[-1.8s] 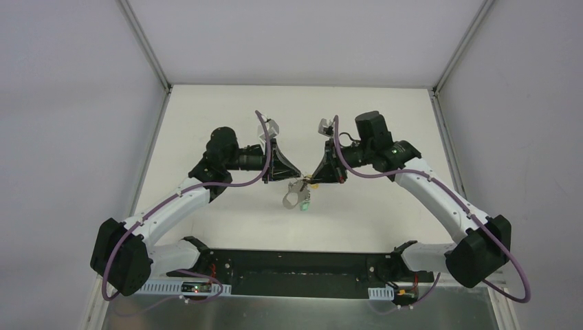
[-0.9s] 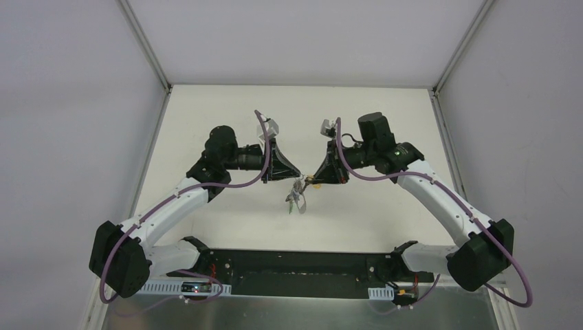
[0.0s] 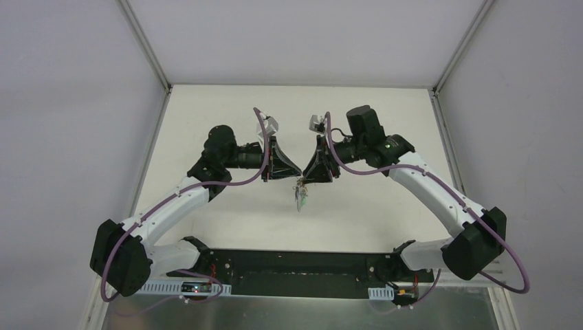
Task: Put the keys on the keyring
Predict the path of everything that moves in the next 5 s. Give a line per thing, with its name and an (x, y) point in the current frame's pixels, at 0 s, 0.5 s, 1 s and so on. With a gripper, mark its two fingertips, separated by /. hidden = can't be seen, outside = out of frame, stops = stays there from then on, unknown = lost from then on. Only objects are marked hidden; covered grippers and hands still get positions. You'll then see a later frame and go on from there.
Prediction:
metal keyring plate with handle: (300, 195) (296, 195) (299, 194) (300, 192) (298, 190) (302, 188) (307, 185) (315, 168) (312, 158) (313, 154) (315, 152)
key with yellow tag: (302, 185) (302, 184) (302, 182) (301, 181) (301, 179) (307, 174) (312, 170) (316, 149) (321, 141) (324, 139) (326, 138)
key with green tag: (302, 201) (301, 203) (301, 202) (298, 198) (291, 192) (296, 192) (296, 196) (320, 172) stops
key with blue tag: (297, 193) (293, 191) (296, 192) (297, 192) (298, 190) (302, 188) (306, 184) (310, 169) (308, 156) (314, 142) (312, 148)
key with black tag: (298, 194) (299, 196) (298, 195) (293, 192) (286, 188) (290, 189) (295, 189) (310, 168) (320, 165) (322, 163) (326, 164)
robot's left gripper: (302, 170)/(302, 171) (303, 169)/(303, 169) (303, 167)/(303, 168) (303, 167)/(303, 167) (303, 167)/(303, 167) (302, 165)/(302, 165) (303, 163)/(303, 163) (299, 153)/(303, 166) (296, 151)/(302, 168) (299, 146)/(305, 161) (309, 148)/(312, 155)
robot's right gripper: (302, 181)/(303, 175) (305, 189)/(305, 181) (305, 189)/(306, 181) (303, 187)/(304, 179) (301, 182)/(302, 181) (308, 176)/(308, 176) (314, 169)/(314, 169) (319, 152)/(319, 152) (323, 141)/(323, 141) (324, 138)/(324, 138) (326, 138)/(326, 138)

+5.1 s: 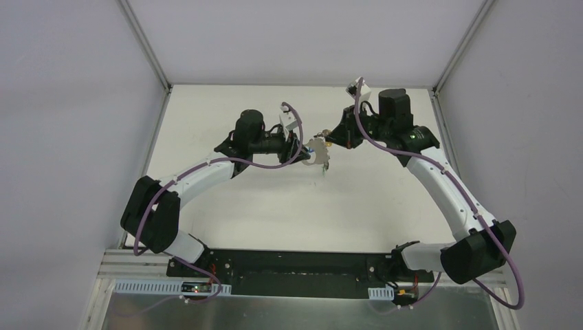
metal keyring plate with handle: (315, 152) (318, 152) (310, 161) (289, 172) (265, 173) (261, 174) (282, 169) (269, 164) (260, 161) (249, 161) (247, 163)
key with yellow tag: (326, 138) (331, 138) (333, 144) (325, 163) (293, 172) (280, 176) (302, 172) (291, 161) (286, 158) (277, 154) (275, 153)
key with green tag: (324, 170) (327, 175) (314, 186) (282, 200) (254, 197) (242, 201) (270, 200) (262, 191) (257, 188) (249, 186) (249, 187)
key with blue tag: (311, 151) (313, 147) hidden (306, 168) (292, 170) (280, 173) (300, 167) (285, 152) (281, 150) (274, 147) (273, 146)
key with black tag: (327, 165) (331, 169) (319, 179) (291, 194) (265, 193) (250, 193) (279, 193) (282, 181) (273, 177) (263, 173) (262, 174)
robot's left gripper: (309, 150)/(311, 155) (310, 155)/(310, 156) (303, 161)/(303, 162) (285, 169)/(285, 169) (262, 167)/(262, 168) (260, 165)/(260, 165) (284, 164)/(284, 164) (268, 158)/(268, 158) (255, 155)/(256, 155) (244, 155)/(246, 155) (234, 154)/(242, 157)
robot's right gripper: (327, 137)/(327, 137) (330, 136)/(330, 136) (333, 143)/(333, 143) (325, 162)/(325, 161) (325, 166)/(330, 161) (337, 156)/(343, 151) (350, 147)/(357, 144) stops

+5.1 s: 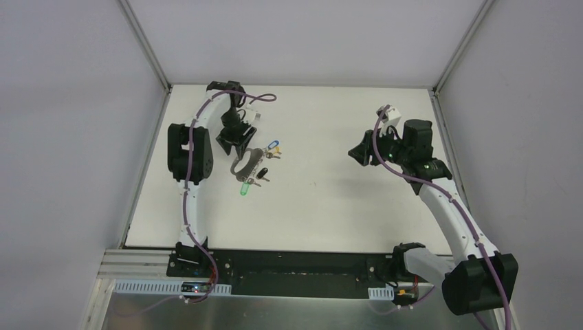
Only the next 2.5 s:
robot's left gripper: (230, 153)/(241, 158) (210, 132)/(231, 144) (194, 138)/(223, 146) (191, 141)/(222, 150) (192, 152)/(222, 158) (190, 153)/(220, 158)
robot's right gripper: (349, 151)/(359, 148) (349, 152)/(371, 145) (353, 146)/(376, 142) (356, 149)/(379, 145) (366, 146)/(389, 142) (369, 145)/(393, 141)

